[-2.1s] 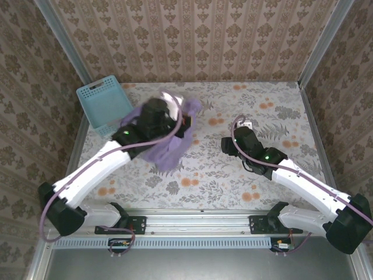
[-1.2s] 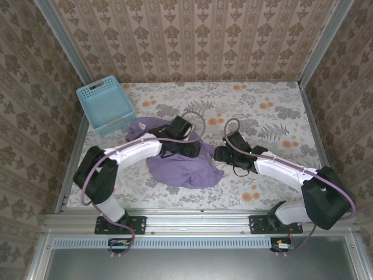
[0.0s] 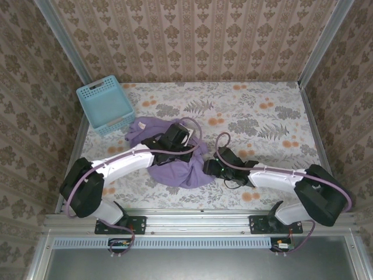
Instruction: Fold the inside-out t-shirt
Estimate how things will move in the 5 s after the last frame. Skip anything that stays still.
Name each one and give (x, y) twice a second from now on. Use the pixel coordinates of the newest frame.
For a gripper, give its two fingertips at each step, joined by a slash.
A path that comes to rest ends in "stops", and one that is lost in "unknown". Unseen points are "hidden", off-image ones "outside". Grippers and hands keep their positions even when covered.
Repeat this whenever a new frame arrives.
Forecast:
purple t-shirt: (170, 152) (170, 152) (177, 154) (184, 154) (192, 157) (192, 161) (191, 163) (189, 165) (193, 171) (196, 173) (196, 173)
robot's left gripper: (191, 151)/(191, 151) (192, 152)/(192, 152) (189, 152)/(190, 152) (166, 137)/(166, 137) (135, 146)/(135, 146) (128, 171)/(138, 166) (152, 150)/(167, 148) (160, 149)/(174, 147) (174, 156)/(188, 155) (199, 154)/(213, 156) (209, 163)/(217, 164)
robot's right gripper: (206, 167)/(218, 170) (198, 164)/(208, 164) (207, 158)/(207, 158) (230, 154)/(230, 154) (245, 157)/(245, 158) (237, 158)/(250, 162) (212, 150)/(223, 151) (210, 163)/(211, 163) (215, 179)/(224, 178) (234, 161)/(245, 164) (222, 165)/(229, 167)

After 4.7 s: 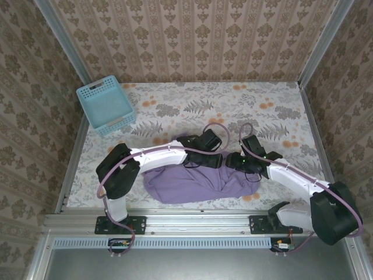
robot's left gripper: (207, 159)/(218, 162) (211, 164)/(214, 164) (199, 151)/(200, 151) (203, 159)/(203, 159) (207, 160)/(207, 160) (207, 160)/(207, 160) (194, 151)/(194, 151) (201, 158)/(201, 158) (203, 159)/(203, 159) (203, 159)/(203, 159) (200, 156)/(200, 156)
robot's right gripper: (228, 162)/(237, 165) (221, 166)/(222, 166) (227, 151)/(227, 151) (230, 165)/(238, 167) (223, 160)/(232, 159) (223, 164)/(223, 164) (224, 160)/(224, 160) (226, 165)/(231, 164) (215, 164)/(222, 162) (216, 163)/(221, 161) (221, 153)/(221, 153)

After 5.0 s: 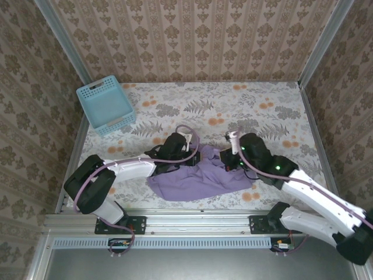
robot's left gripper: (200, 156)/(200, 156) (198, 161)/(201, 162) (198, 159)/(203, 161) (186, 158)/(192, 159) (182, 158)/(187, 158) (196, 155)/(205, 159) (203, 158)/(214, 163) (207, 158)/(207, 158) (206, 159)/(206, 159) (205, 157)/(205, 157) (197, 152)/(197, 152)
robot's right gripper: (220, 153)/(221, 153) (228, 169)/(229, 169) (219, 162)/(231, 159) (229, 168)/(229, 168) (231, 161)/(232, 161) (217, 156)/(217, 155) (213, 154)/(214, 154) (219, 155)/(220, 154) (229, 154)/(237, 152) (221, 160)/(229, 156) (240, 150)/(241, 150)

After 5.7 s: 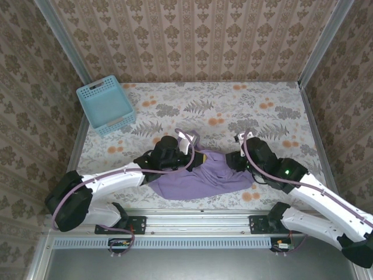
robot's left gripper: (205, 156)/(206, 156) (208, 156)/(208, 156) (203, 156)/(206, 157) (201, 157)/(206, 161) (209, 153)/(215, 159) (211, 154)/(212, 154) (204, 151)/(204, 151) (199, 147)/(200, 147) (192, 150)/(194, 151) (191, 148)/(197, 151) (191, 139)/(191, 139)
robot's right gripper: (228, 155)/(238, 152) (209, 158)/(214, 156) (215, 153)/(215, 153) (213, 151)/(214, 151) (208, 151)/(208, 151) (209, 149)/(210, 149) (215, 164)/(224, 160) (229, 155)/(229, 155) (224, 158)/(225, 158) (221, 160)/(221, 160) (222, 160)/(222, 160)

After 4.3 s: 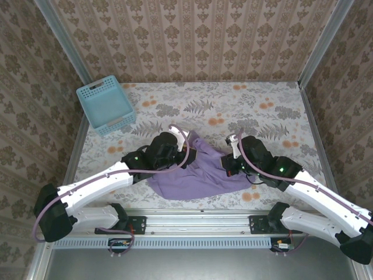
purple t-shirt: (195, 169) (194, 168) (194, 168) (194, 168) (196, 168) (200, 167) (201, 168) (204, 163) (199, 161) (198, 165) (199, 166)
robot's left gripper: (190, 149)/(195, 151) (192, 143)/(194, 144) (194, 142)/(200, 144) (198, 141)/(199, 142) (191, 135)/(191, 135) (181, 143)/(189, 145) (178, 149)/(189, 154) (165, 135)/(166, 135) (123, 124)/(123, 124) (133, 181)/(140, 177) (140, 159)/(155, 159)
robot's right gripper: (222, 159)/(222, 159) (221, 160)/(222, 160) (222, 160)/(222, 160) (222, 161)/(222, 161) (233, 156)/(233, 155) (254, 149)/(254, 149) (264, 146)/(265, 146) (273, 144)/(273, 144) (283, 137)/(284, 138) (275, 162)/(275, 162) (274, 161)/(274, 161)

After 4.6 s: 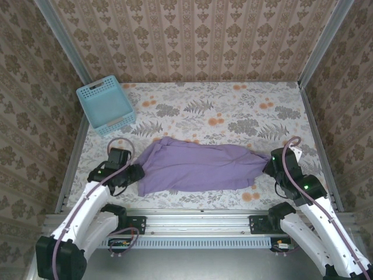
robot's left gripper: (131, 177)/(141, 173) (141, 160)/(156, 161) (130, 159)/(138, 159) (141, 158)/(151, 157) (148, 162)/(153, 162) (150, 156)/(152, 156) (147, 160)/(153, 160) (145, 161)/(151, 161) (148, 162)/(148, 162) (125, 123)/(125, 123) (106, 116)/(107, 115)
robot's right gripper: (274, 162)/(275, 162) (274, 161)/(274, 161) (284, 153)/(285, 153) (280, 152)/(281, 152) (282, 152)/(282, 152) (281, 152)/(282, 152) (281, 151)/(282, 151) (281, 151)/(282, 151) (281, 151)/(282, 151) (296, 121)/(296, 121) (302, 97)/(303, 97)

